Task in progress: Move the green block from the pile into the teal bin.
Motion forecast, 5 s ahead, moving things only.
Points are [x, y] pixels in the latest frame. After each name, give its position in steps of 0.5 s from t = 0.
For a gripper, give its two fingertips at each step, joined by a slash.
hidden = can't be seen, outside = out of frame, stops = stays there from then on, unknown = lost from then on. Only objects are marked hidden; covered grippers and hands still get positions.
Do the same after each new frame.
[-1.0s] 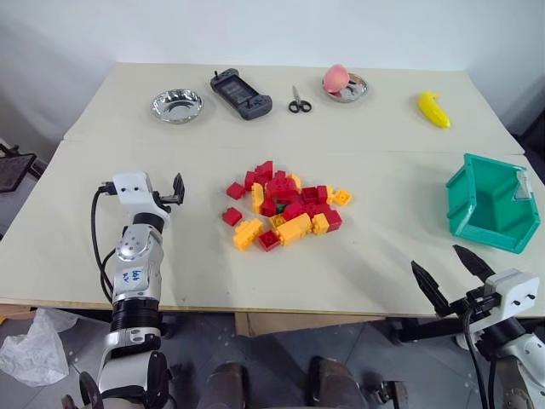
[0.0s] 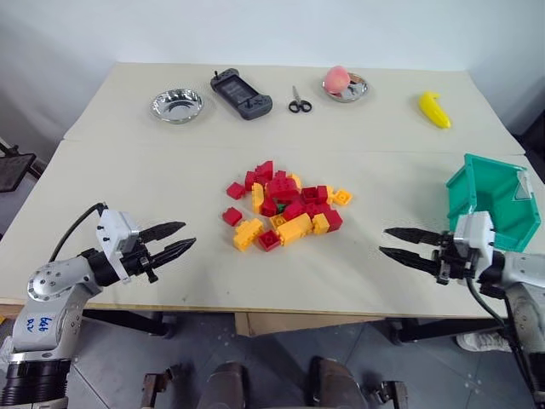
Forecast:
green block: [280, 204] [275, 203] [269, 201] [259, 199] hidden [268, 202] [268, 202] [268, 202] [269, 203] [298, 175] [517, 164]
long red block: [282, 188] [284, 181] [288, 173] hidden [295, 168] stops
long yellow block: [248, 233] [243, 235] [238, 236] [227, 239] [227, 254] stops
small red block: [268, 240] [264, 241] [259, 242] [250, 244] [256, 259] stops
left gripper: [186, 223]/[197, 239] [189, 220]/[201, 236] [190, 213]/[209, 238] [189, 206]/[214, 235] [175, 218]/[200, 244] [193, 215]/[215, 245] [203, 222]/[220, 256] [203, 225]/[221, 260] [204, 223]/[226, 256] [226, 196]/[250, 233] [290, 185]/[310, 221]
right gripper: [379, 248]/[384, 230] [340, 221]/[343, 211] [305, 192]/[309, 180] [261, 190]/[260, 180] [254, 221]/[257, 217] [341, 215]/[347, 204] [327, 232]/[341, 199] [255, 221]/[270, 194] [254, 208]/[271, 193] [286, 182]/[298, 166] [499, 174]/[516, 162]

